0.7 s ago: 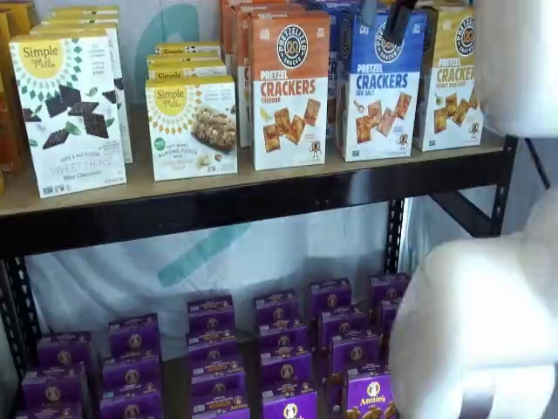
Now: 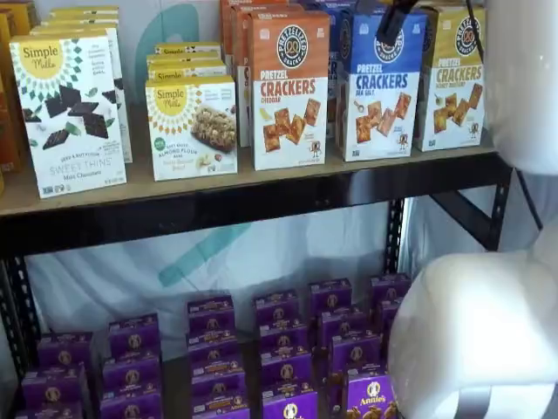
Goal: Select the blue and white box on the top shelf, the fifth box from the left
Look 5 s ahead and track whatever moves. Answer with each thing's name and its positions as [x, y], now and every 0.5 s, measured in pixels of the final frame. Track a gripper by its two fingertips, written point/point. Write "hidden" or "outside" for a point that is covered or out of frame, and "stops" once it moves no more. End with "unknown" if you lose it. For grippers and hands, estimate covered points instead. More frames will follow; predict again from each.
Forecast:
gripper: [385, 42]/[364, 16] [378, 31]/[359, 8] [371, 19]/[354, 0] [371, 28]/[356, 6] [374, 36]/[360, 15] [380, 44]/[366, 23] [379, 50]/[367, 30] [384, 52]/[371, 32] stops

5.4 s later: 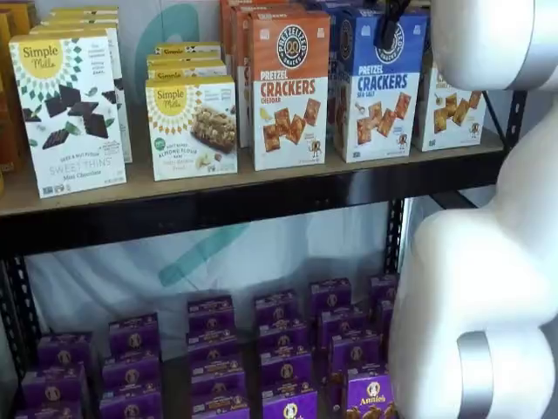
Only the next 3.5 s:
blue and white pretzel crackers box: [380, 85] [383, 86] [384, 85] [386, 85] [389, 85] [395, 98] [402, 117] [405, 134]
gripper: [385, 47]/[374, 33] [389, 44]/[377, 31] [390, 44]/[377, 30] [392, 42]/[378, 28] [396, 38]/[381, 25] [404, 50]/[386, 35] [412, 69]/[392, 51] [417, 86]/[394, 64]

